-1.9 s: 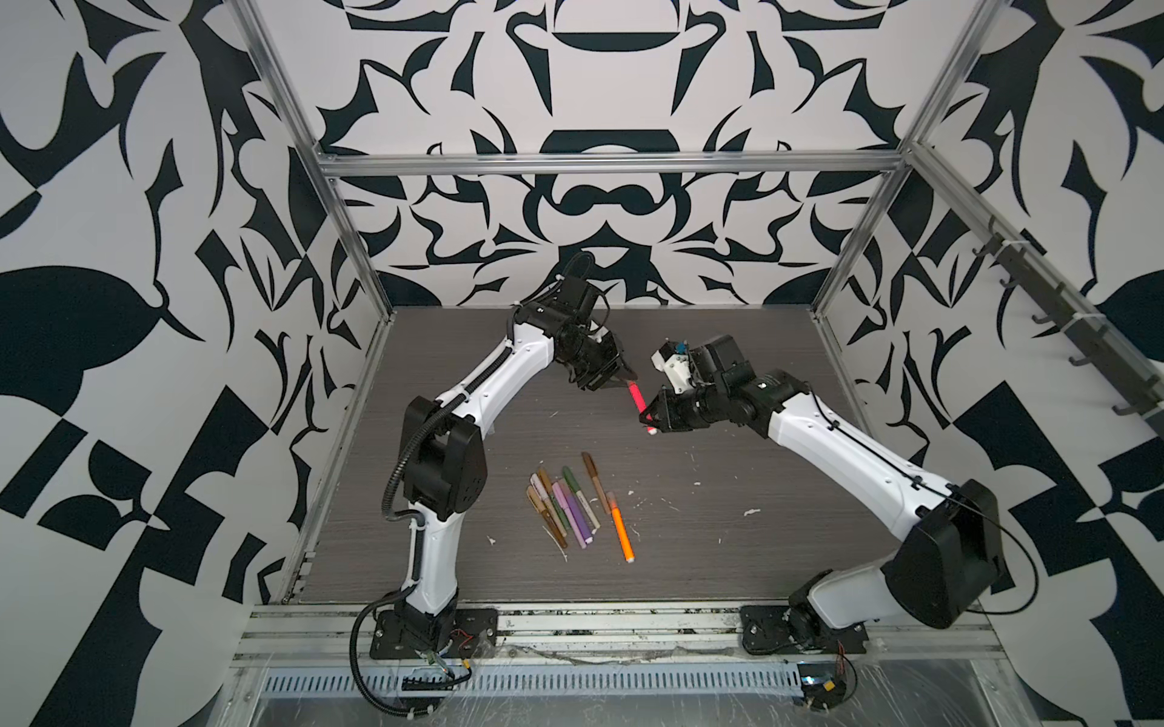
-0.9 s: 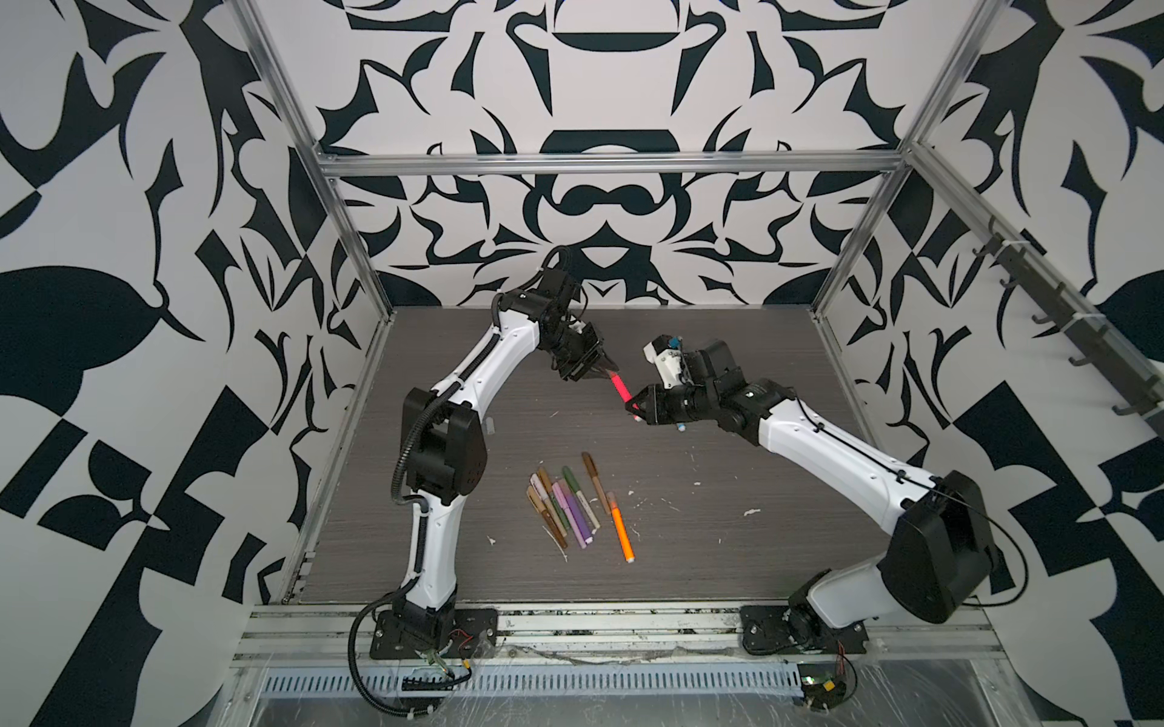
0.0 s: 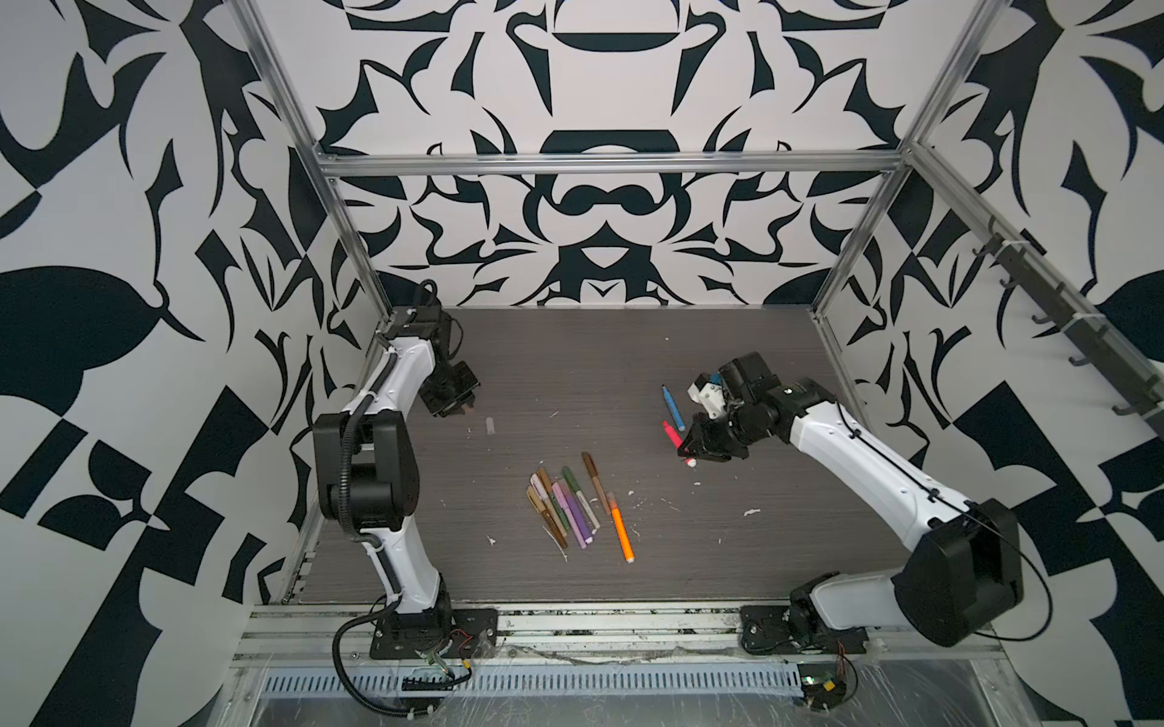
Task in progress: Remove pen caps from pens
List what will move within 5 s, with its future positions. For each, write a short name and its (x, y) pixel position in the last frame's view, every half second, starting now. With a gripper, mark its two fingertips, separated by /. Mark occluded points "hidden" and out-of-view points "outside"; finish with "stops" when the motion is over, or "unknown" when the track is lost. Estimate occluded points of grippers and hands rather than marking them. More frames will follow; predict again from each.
red marker: (678, 443) (685, 432) (687, 428) (687, 416) (687, 403) (682, 399) stops
translucent red cap: (469, 407) (477, 423) (481, 426) stops
left gripper: (475, 402)/(466, 409) (483, 418)/(472, 425) (487, 417)/(474, 427) (491, 406)/(478, 418) (495, 394)/(483, 409) (498, 391)/(485, 407) (498, 391)/(486, 407) (508, 390)/(495, 406) (522, 396)/(507, 412) stops
right gripper: (678, 453)/(687, 447) (685, 443)/(694, 437) (687, 439)/(696, 433) (687, 424)/(696, 419) (686, 409)/(695, 404) (680, 404)/(691, 399) (677, 402)/(691, 398) (678, 412)/(692, 411) (657, 470)/(671, 475) (644, 498)/(658, 505) (636, 483)/(651, 490)

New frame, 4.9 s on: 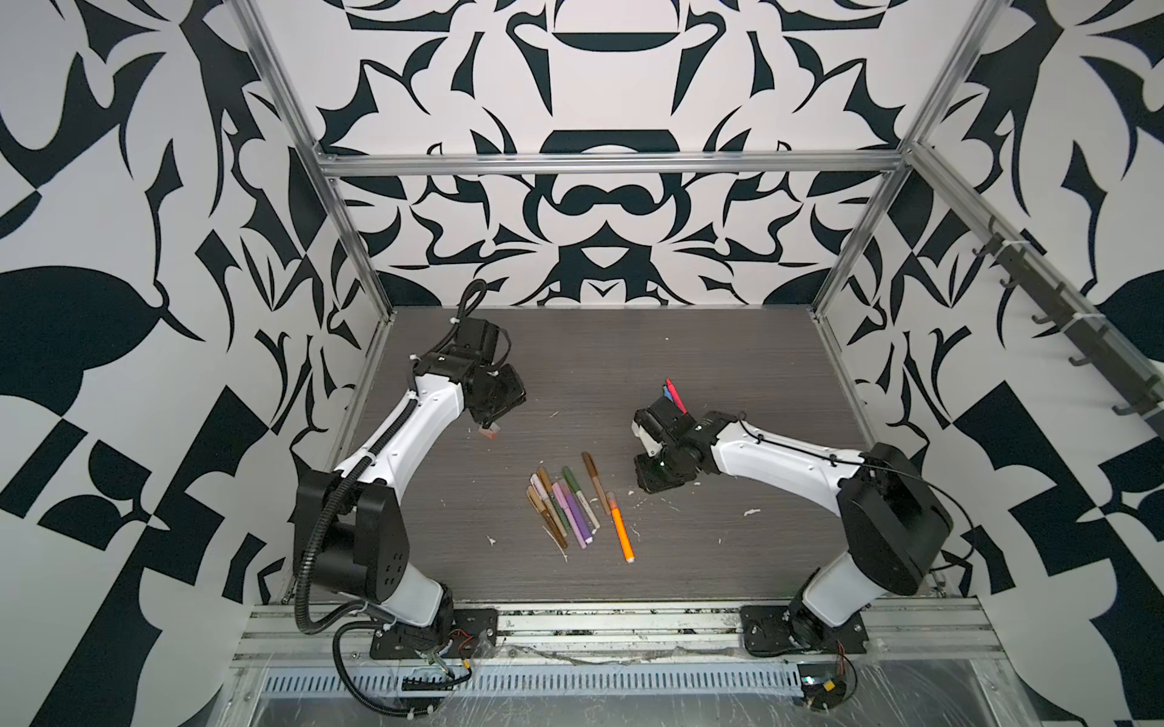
orange marker: (622, 531) (622, 531) (622, 531) (622, 531) (622, 531) hidden (629, 438) (609, 434) stops
translucent orange cap: (611, 500) (611, 500) (611, 500) hidden hidden hidden (618, 409) (598, 407) stops
left gripper: (526, 398)/(509, 413) (539, 382)/(523, 397) (550, 372)/(536, 388) (554, 387)/(540, 403) (559, 401)/(544, 418) (567, 400)/(551, 416) (609, 405)/(593, 423) (609, 403)/(595, 423) (608, 403)/(596, 418) (607, 402)/(597, 413) (604, 400)/(596, 407)
right gripper: (637, 483)/(651, 491) (635, 482)/(649, 489) (631, 487)/(646, 492) (624, 515)/(640, 516) (616, 543)/(634, 539) (624, 551)/(635, 547) (628, 456)/(638, 451) (607, 449)/(618, 443) (606, 446)/(618, 442) stops

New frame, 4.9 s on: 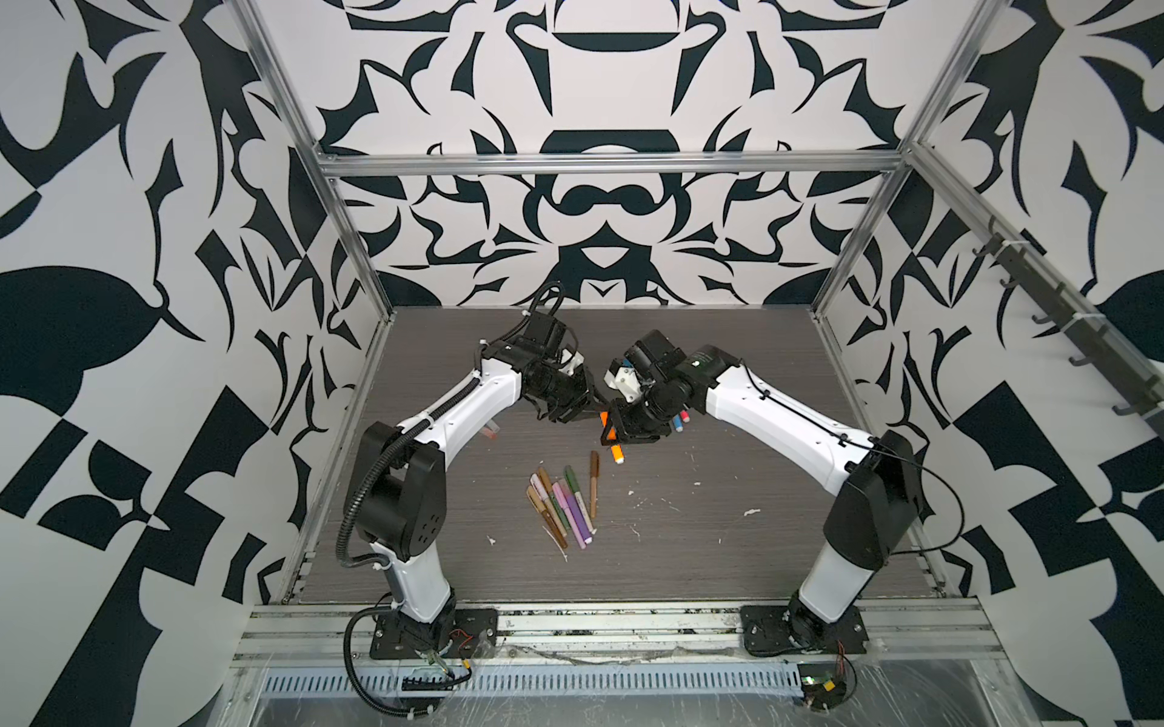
orange marker: (611, 434) (603, 426) (595, 418) (588, 411) (590, 410) (595, 418) (596, 410) (595, 396) (592, 382) (600, 447) (616, 451)
translucent orange cap: (602, 405) (593, 397) (583, 389) (575, 382) (579, 381) (585, 391) (588, 382) (586, 367) (580, 355) (532, 341) (497, 394)
left gripper: (606, 402)/(598, 409) (596, 394)/(588, 401) (586, 386)/(579, 393) (577, 378)/(570, 385) (581, 378)/(574, 385) (590, 387)/(581, 395) (594, 379)/(584, 387) (593, 365)/(583, 372) (587, 353)/(578, 360) (537, 336)/(529, 345) (501, 389)/(493, 398)
right gripper: (602, 442)/(618, 438) (592, 444)/(610, 441) (582, 447)/(602, 444) (573, 449)/(595, 447) (574, 446)/(596, 444) (585, 434)/(604, 431) (588, 423)/(604, 419) (588, 408)/(602, 404) (586, 395)/(599, 390) (596, 460)/(608, 454) (613, 464)/(624, 457)

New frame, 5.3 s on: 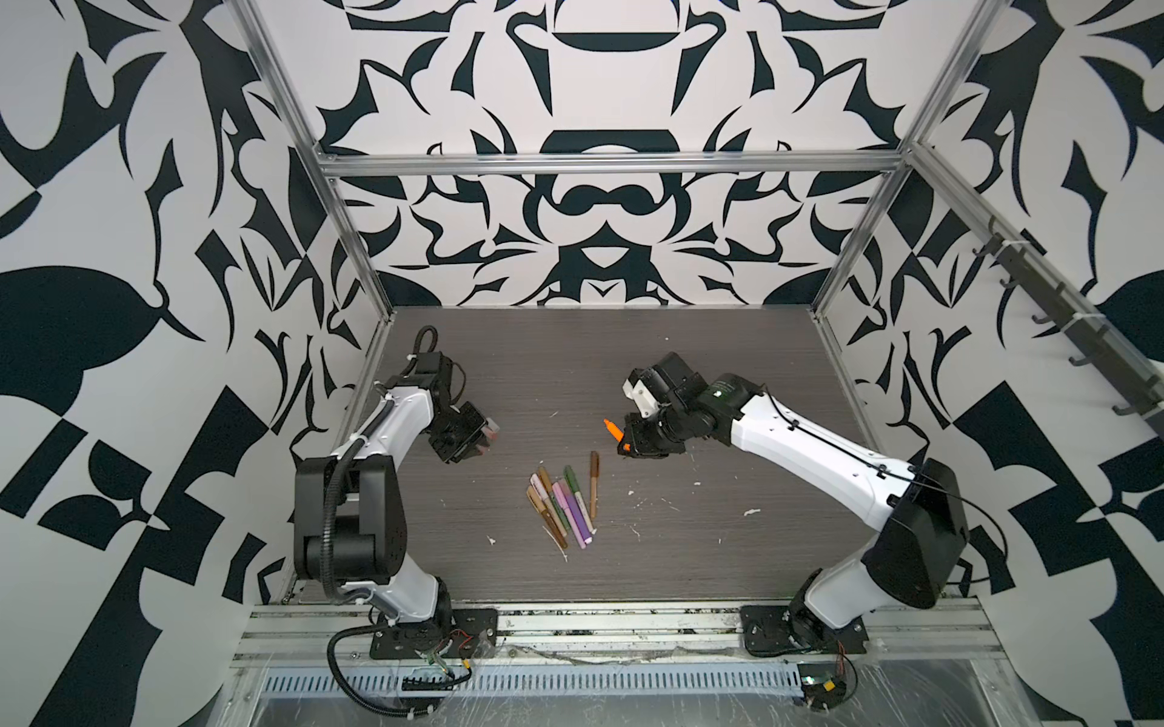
orange marker: (620, 436) (631, 434) (655, 420) (702, 396) (698, 394) (689, 396) (685, 400) (684, 402) hidden (684, 402) (684, 402)
left gripper: (487, 443)/(480, 453) (487, 442)/(477, 453) (489, 434)/(478, 449) (484, 402)/(473, 416) (486, 391)/(475, 407) (487, 396)/(477, 413) (487, 396)/(477, 413) (490, 390)/(479, 407) (497, 384)/(486, 402) stops
right gripper: (618, 449)/(629, 442) (628, 446)/(640, 440) (649, 431)/(662, 425) (697, 407)/(707, 402) (695, 403)/(706, 398) (689, 403)/(698, 398) (685, 405)/(698, 401) (665, 407)/(681, 413) (612, 469)/(628, 476) (577, 517)/(593, 518) (571, 517)/(588, 515)

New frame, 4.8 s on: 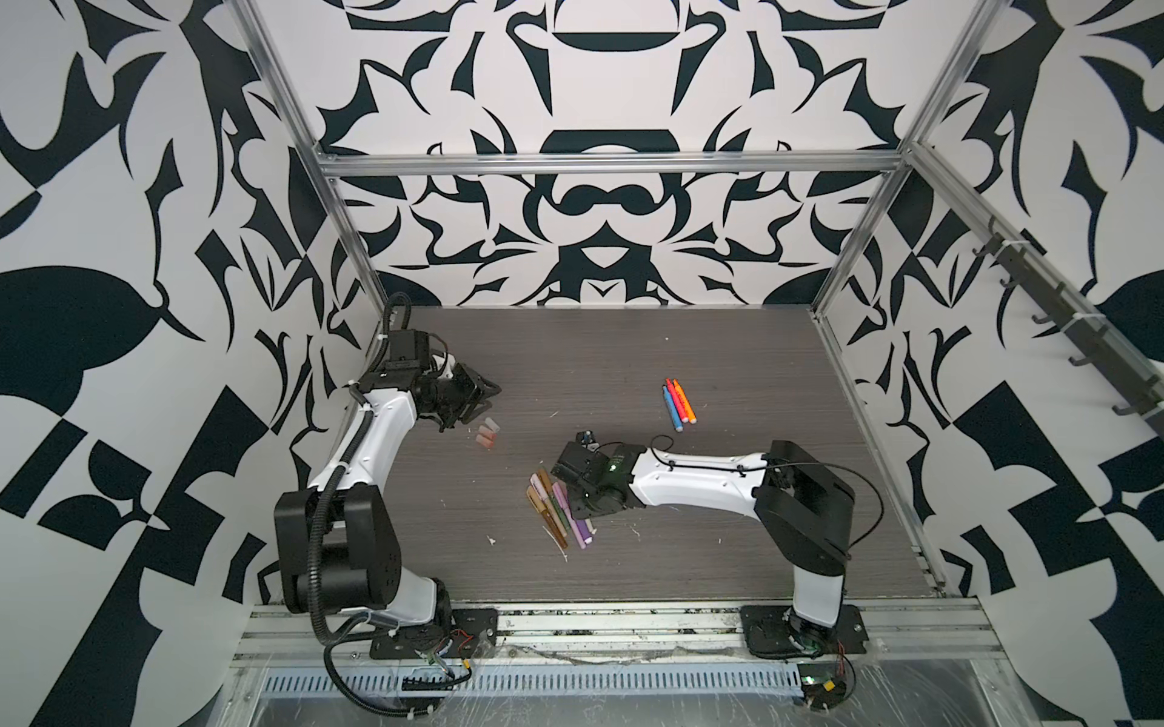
purple marker: (577, 513) (577, 513) (577, 513) hidden hidden hidden hidden hidden (608, 429) (597, 429) (588, 427)
translucent pink cap: (562, 485) (562, 485) (562, 485) hidden hidden hidden hidden hidden (599, 404) (588, 404) (579, 403)
left gripper: (500, 389)/(489, 405) (501, 394)/(489, 412) (502, 400)/(489, 418) (501, 405)/(488, 423) (500, 410)/(488, 428) (499, 410)/(487, 428) (499, 408)/(486, 426) (507, 403)/(495, 423) (551, 395)/(537, 415) (577, 393)/(563, 413) (584, 394)/(570, 411)
right gripper: (571, 516)/(587, 514) (572, 518)/(588, 515) (573, 520)/(589, 516) (572, 529)/(588, 524) (571, 538)/(588, 533) (572, 542)/(586, 537) (573, 537)/(583, 533) (588, 486)/(599, 482) (610, 453)/(621, 449) (599, 449)/(609, 445) (591, 446)/(602, 442)

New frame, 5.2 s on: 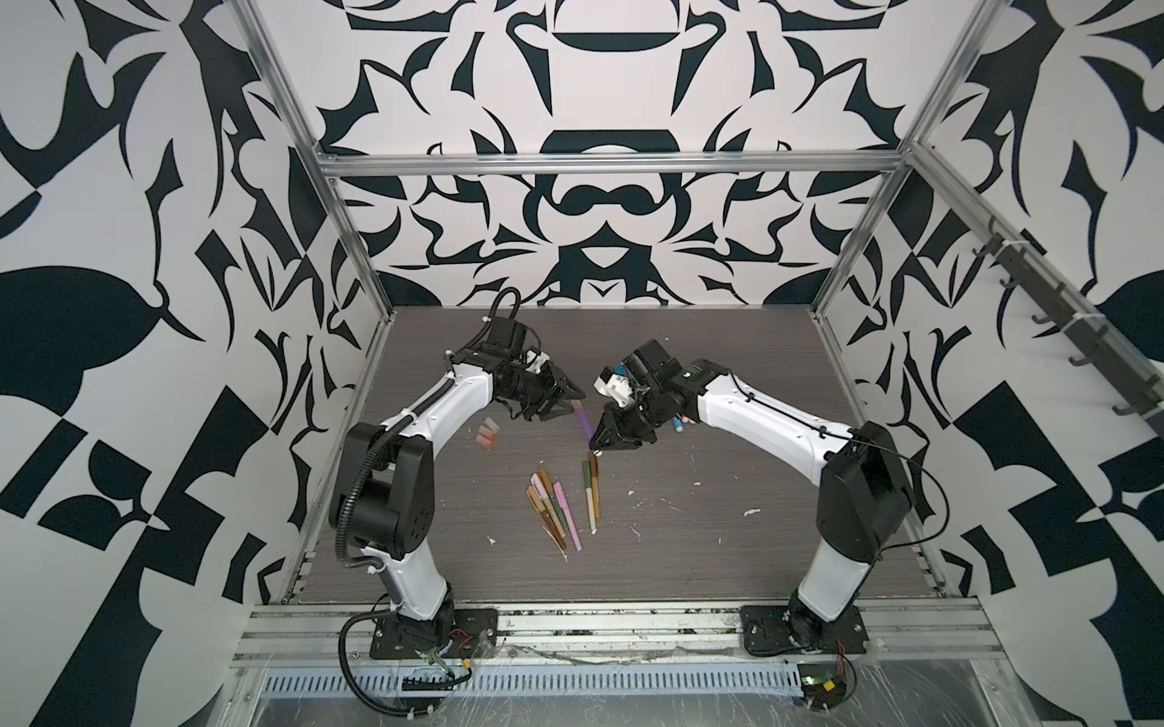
purple marker: (586, 427) (586, 425) (586, 425) (587, 417) (584, 407) (584, 453) (600, 454) (597, 442) (600, 442) (612, 439) (672, 406)
translucent pink cap: (577, 403) (575, 402) (575, 402) (576, 386) (569, 360) (540, 343) (491, 433) (478, 469) (475, 469) (477, 449) (480, 450)
left gripper: (586, 394)/(571, 411) (580, 398)/(571, 405) (582, 398)/(571, 405) (581, 381)/(572, 389) (574, 353)/(565, 363) (545, 337)/(536, 346) (497, 423)/(487, 434) (482, 463)/(475, 473) (478, 463)/(471, 473) (482, 441)/(473, 454) (485, 434)/(473, 453)
right gripper: (589, 445)/(600, 442) (587, 443)/(598, 440) (580, 434)/(595, 433) (582, 426)/(594, 424) (580, 416)/(593, 414) (582, 464)/(594, 461) (598, 465)/(609, 462) (597, 453)/(607, 449) (598, 453)/(611, 449) (609, 449)/(620, 446) (664, 411)/(676, 409)

